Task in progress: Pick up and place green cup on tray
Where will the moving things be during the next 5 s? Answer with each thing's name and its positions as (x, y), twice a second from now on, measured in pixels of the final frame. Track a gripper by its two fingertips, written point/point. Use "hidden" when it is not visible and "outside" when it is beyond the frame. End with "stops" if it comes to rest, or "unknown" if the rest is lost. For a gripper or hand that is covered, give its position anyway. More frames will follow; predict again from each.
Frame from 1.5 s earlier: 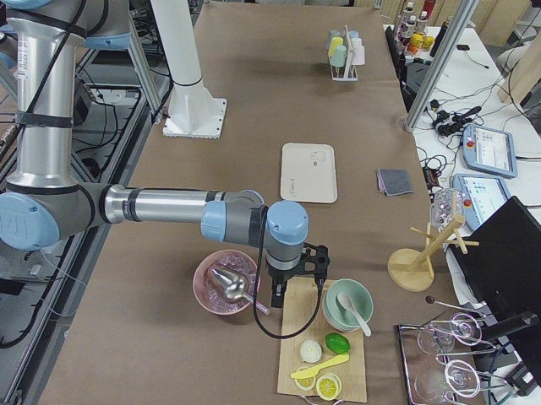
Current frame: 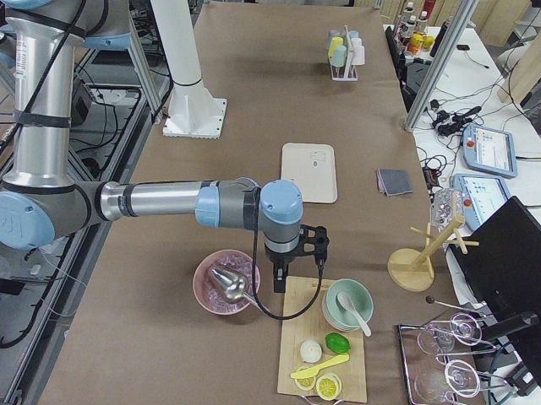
robot's left gripper: outside outside outside outside outside outside outside outside outside (319, 1)/(320, 9) (323, 11)/(318, 23)
robot's right gripper: (283, 256)/(281, 287) (282, 254)/(281, 285) (278, 257)/(277, 288) (277, 256)/(276, 287) (282, 244)/(280, 274) (307, 204)/(302, 231) (316, 189)/(312, 212) (314, 187)/(311, 208) (319, 186)/(316, 204) (318, 192)/(315, 209) (316, 194)/(315, 202)

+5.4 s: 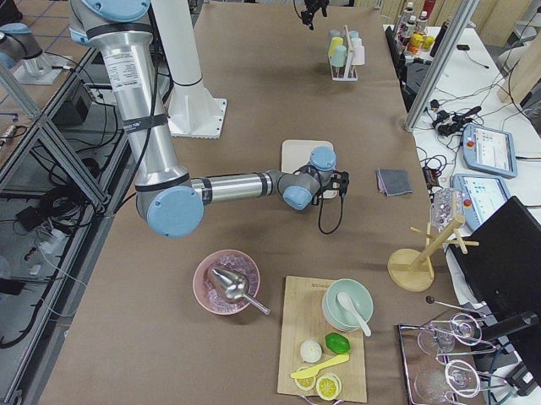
cream rectangular tray: (309, 169) (308, 156) (307, 144) (304, 131) (290, 115) (283, 110) (279, 112) (276, 114) (276, 117) stops
robot's left gripper: (325, 18)/(312, 30) (326, 31)/(310, 40) (327, 36)/(314, 39) (335, 47)/(325, 44) (336, 51)/(327, 46) (333, 56)/(325, 50) (334, 61)/(326, 53) (335, 61)/(328, 53) (336, 61)/(329, 53) (339, 62)/(332, 53) (342, 61)/(334, 53)
robot's right gripper: (316, 197)/(316, 199) (315, 194)/(315, 195) (315, 178)/(315, 179) (306, 147)/(306, 147) (292, 129)/(292, 129) (284, 123)/(284, 124) (278, 125)/(278, 126) (281, 131)/(281, 132) (282, 135)/(282, 136) stops

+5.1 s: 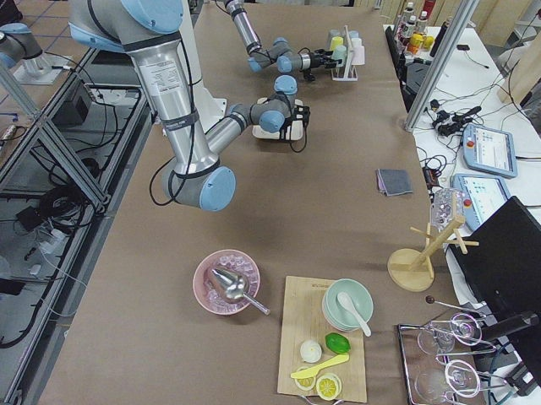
green cup: (339, 56) (339, 55) (340, 52) (343, 45) (345, 37) (345, 30) (344, 23) (340, 39) (326, 64) (310, 89) (293, 99)
robot's left gripper: (342, 61)/(334, 53) (342, 60)/(335, 53) (343, 59)/(337, 52) (345, 53)/(340, 47) (349, 44)/(344, 38) (347, 34)/(343, 29) (347, 26)/(343, 25) (342, 49)/(335, 57) (328, 78)/(317, 87) (309, 95)/(297, 99) (296, 102)/(284, 103)
robot's right gripper: (283, 139)/(283, 140) (285, 137)/(285, 140) (290, 135)/(288, 144) (311, 146)/(313, 164) (327, 185)/(330, 206) (316, 244)/(317, 272) (300, 265)/(298, 296) (293, 272)/(289, 302) (292, 273)/(288, 304) (292, 272)/(288, 303) (294, 268)/(293, 299)

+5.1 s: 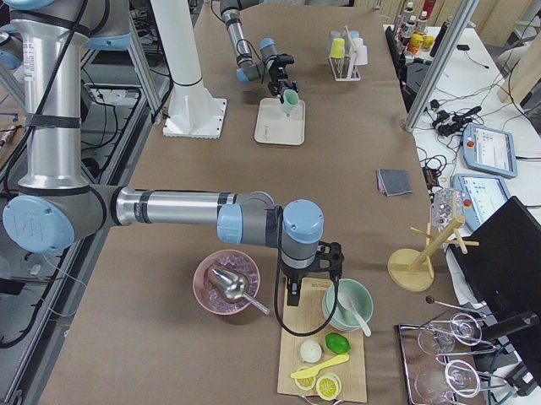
green cup: (289, 101) (290, 102) (290, 104) (291, 105) (291, 106) (292, 107) (291, 111) stops
robot's left gripper: (295, 102)/(284, 103) (296, 104)/(284, 105) (296, 105)/(285, 106) (297, 107)/(286, 109) (298, 109)/(286, 111) (298, 107)/(285, 109) (298, 106)/(284, 108) (299, 105)/(284, 107) (307, 95)/(291, 99) (334, 80)/(321, 90) (369, 39)/(362, 53)

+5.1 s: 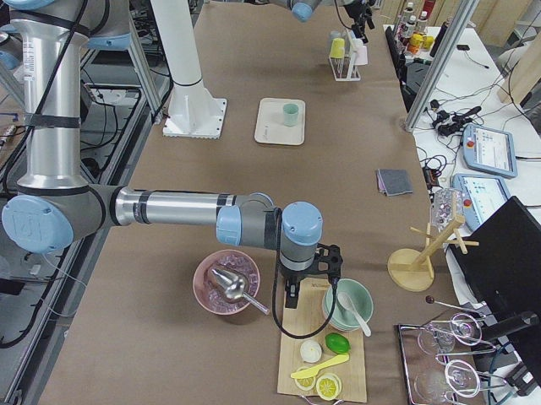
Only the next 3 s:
robot's left gripper: (372, 31)/(366, 44) (362, 9)/(359, 19) outside/(343, 2) outside/(312, 0) outside/(294, 1) outside outside

